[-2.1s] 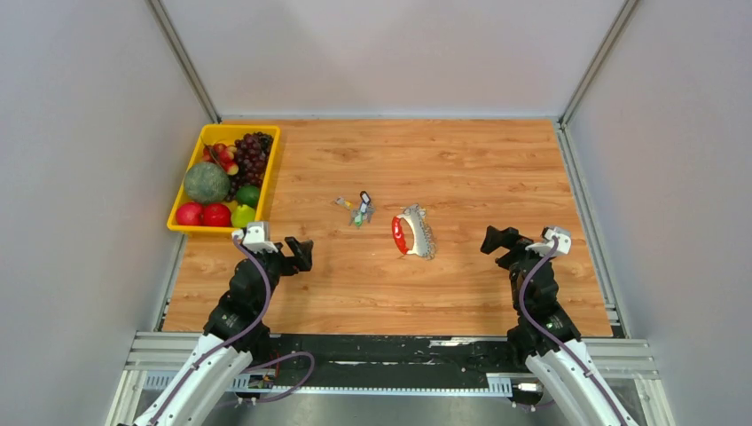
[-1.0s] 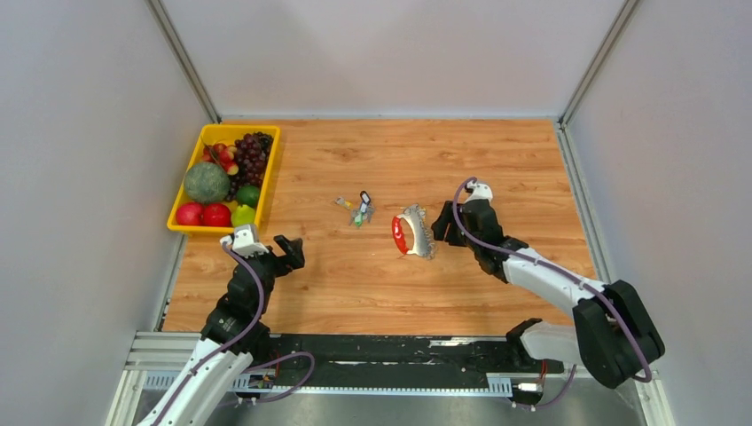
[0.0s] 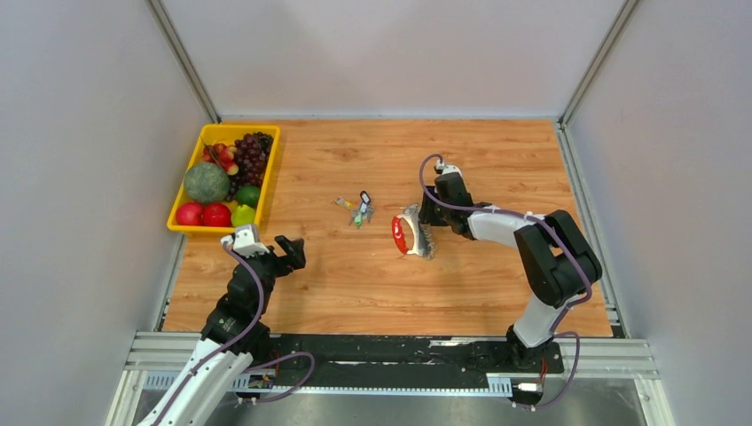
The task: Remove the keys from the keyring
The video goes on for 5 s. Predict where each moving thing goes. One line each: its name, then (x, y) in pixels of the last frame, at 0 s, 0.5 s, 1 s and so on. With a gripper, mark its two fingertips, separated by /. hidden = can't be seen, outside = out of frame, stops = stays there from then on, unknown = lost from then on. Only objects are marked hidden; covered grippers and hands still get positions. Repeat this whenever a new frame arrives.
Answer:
large metal keyring with red handle: (412, 232) (405, 226) (401, 230) (384, 234) (372, 231) (369, 229) (376, 235) (387, 254) (387, 264) stops
robot's left gripper: (271, 246)/(300, 239) (280, 243)/(308, 239) (314, 227)/(341, 230) (354, 218)/(376, 235) (365, 222)/(383, 240) (371, 230)/(371, 230) (377, 242)/(377, 242) (384, 261)/(384, 261) (386, 270)/(386, 270) stops
robot's right gripper: (421, 214)/(431, 215) (421, 216)/(421, 216) (404, 214)/(404, 214) (387, 218)/(387, 218) (376, 225)/(376, 225) (367, 228)/(385, 221) (400, 225)/(422, 211) (416, 251)/(429, 234) (407, 262)/(413, 248) (403, 268)/(408, 254) (398, 269)/(400, 263)

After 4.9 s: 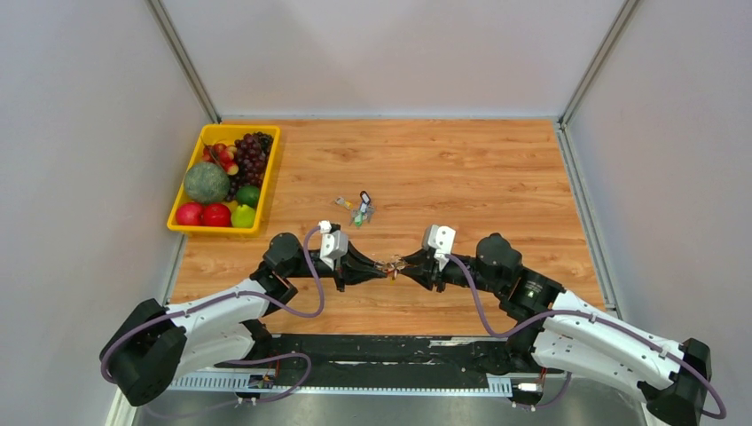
large metal keyring with red handle: (385, 267) (384, 265) (392, 234) (369, 233) (362, 233) (361, 233) (364, 242) (367, 259) (371, 276) (365, 266) (364, 278)
small key with yellow tag: (394, 274) (399, 271) (401, 242) (376, 251) hidden hidden hidden hidden hidden (351, 261) hidden
robot's left gripper: (387, 273)/(387, 273) (386, 253)/(387, 281) (369, 235)/(380, 262) (375, 237)/(384, 264) (372, 242)/(378, 262) (375, 251)/(376, 256) (384, 247)/(384, 247) (384, 243)/(384, 243) (370, 262)/(370, 262) (362, 264)/(362, 264) (364, 266)/(364, 266)
robot's right gripper: (397, 270)/(400, 262) (400, 262)/(401, 261) (407, 231)/(408, 231) (378, 233)/(378, 232) (369, 237)/(369, 236) (370, 238)/(370, 238) (388, 239)/(389, 238) (393, 267)/(406, 245) (396, 262)/(403, 247) (387, 261)/(389, 251) (374, 266)/(375, 260)

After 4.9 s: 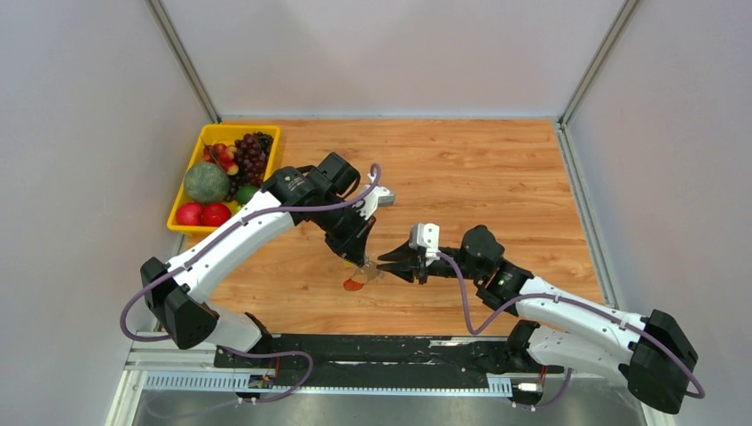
large metal keyring with red handle: (363, 275) (368, 284) (366, 279) (377, 290) (376, 296) (378, 288) (378, 284) (368, 289) (362, 295) (358, 300) (353, 305)
robot's left gripper: (363, 265)/(363, 265) (365, 268)/(365, 268) (365, 269)/(365, 269) (367, 277)/(367, 277) (366, 279)/(366, 279) (364, 277)/(364, 277) (367, 277)/(367, 277) (364, 279)/(364, 279) (358, 282)/(358, 282) stops
robot's right gripper: (376, 265)/(377, 258) (371, 266)/(371, 260) (376, 266)/(377, 254) (374, 270)/(375, 254) (371, 274)/(371, 273) (379, 269)/(379, 269) (381, 275)/(381, 275) (373, 279)/(373, 279) (366, 284)/(366, 284) (361, 288)/(361, 288) (361, 293)/(360, 281)

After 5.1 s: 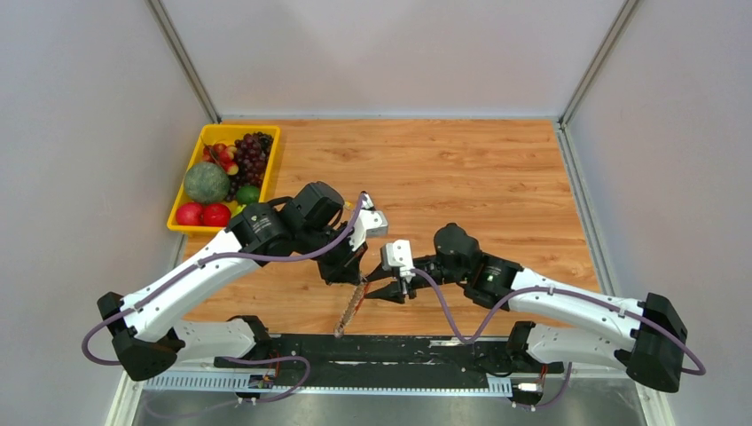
large metal keyring with red handle: (353, 306) (365, 296) (371, 292) (375, 289) (369, 294) (370, 295) (369, 300) (369, 301) (370, 301) (369, 301) (372, 293)
robot's right gripper: (364, 296)/(362, 281) (373, 301)/(371, 290) (373, 294)/(372, 287) (377, 286)/(377, 278) (372, 287)/(371, 279) (372, 284)/(372, 283) (372, 287)/(372, 287) stops

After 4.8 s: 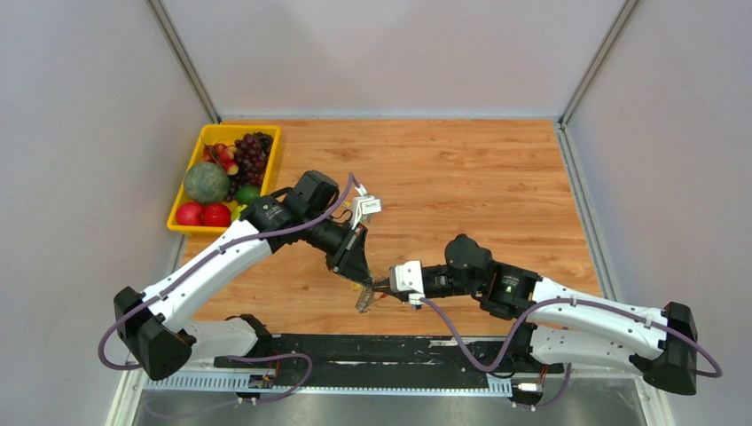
large metal keyring with red handle: (370, 297) (376, 286) (375, 283) (369, 287) (369, 284) (372, 282) (380, 283) (378, 277) (368, 272) (364, 279) (363, 285)
robot's left gripper: (372, 284)/(372, 284) (372, 282)/(372, 282) (369, 276)/(369, 276) (369, 277)/(369, 277) (365, 278)/(365, 278) (368, 277)/(368, 277) (368, 276)/(368, 276) (368, 267)/(368, 267) (365, 260)/(365, 260) (364, 270)/(364, 270) (364, 276)/(364, 276)
robot's right gripper: (372, 290)/(372, 290) (370, 293)/(370, 293) (377, 288)/(377, 285) (376, 280)/(379, 263) (369, 272)/(369, 272) (378, 267)/(378, 267) (382, 262)/(382, 262) (383, 249)/(383, 249) (379, 256)/(380, 249) (378, 276)/(378, 259) (376, 274)/(375, 256)

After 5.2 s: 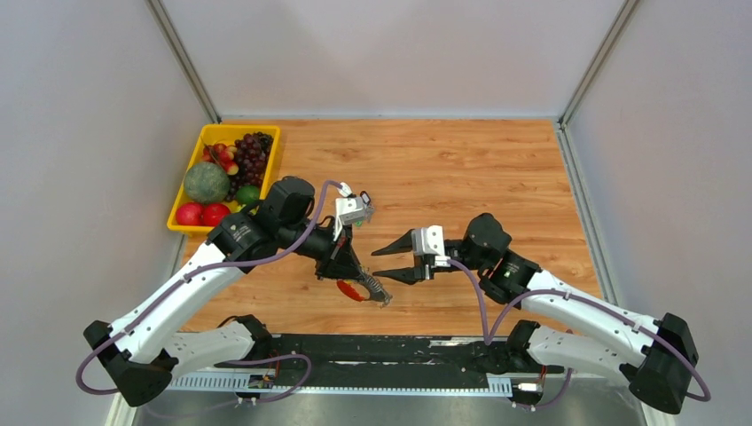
robot's left gripper: (365, 279)/(365, 279) (366, 284)/(366, 284) (365, 285)/(365, 285) (366, 284)/(366, 284) (365, 284)/(365, 284) (362, 277)/(362, 277) (355, 274)/(355, 274) (355, 268)/(355, 268) (352, 265)/(352, 265) (353, 261)/(353, 261) (350, 270)/(350, 270)
robot's right gripper: (372, 272)/(371, 254) (370, 281)/(367, 264) (368, 280)/(366, 273) (367, 289)/(362, 270) (366, 282)/(365, 278) (365, 276)/(365, 275) (364, 275)/(364, 275) (363, 274)/(363, 274) (358, 270)/(358, 270) (356, 267)/(357, 266) (355, 274)/(355, 274)

